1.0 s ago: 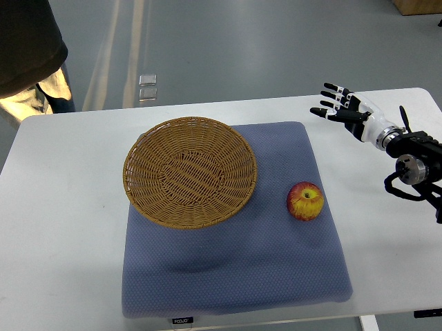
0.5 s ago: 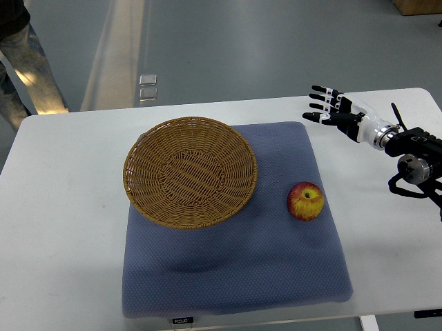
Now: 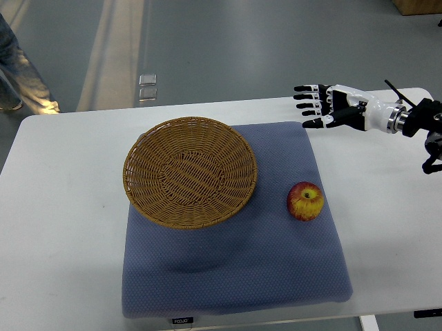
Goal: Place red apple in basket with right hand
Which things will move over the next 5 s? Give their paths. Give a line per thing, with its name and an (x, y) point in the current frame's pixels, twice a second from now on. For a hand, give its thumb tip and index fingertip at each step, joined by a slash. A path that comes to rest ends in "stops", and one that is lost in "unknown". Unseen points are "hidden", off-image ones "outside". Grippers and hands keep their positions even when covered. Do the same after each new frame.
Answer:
red apple: (305, 201) (305, 201) (305, 201) (305, 201) (305, 201) (304, 197) (290, 172) (240, 148) (212, 160) (199, 166) (198, 168)
black and white robot hand: (303, 125)/(302, 113) (307, 139)/(277, 95) (316, 191)/(271, 155) (318, 216)/(274, 184) (314, 218)/(272, 185) (314, 217)/(277, 188) (297, 190)/(268, 168) (249, 167)/(217, 144) (223, 176)/(188, 153) (214, 175)/(174, 144) (231, 149)/(202, 114)

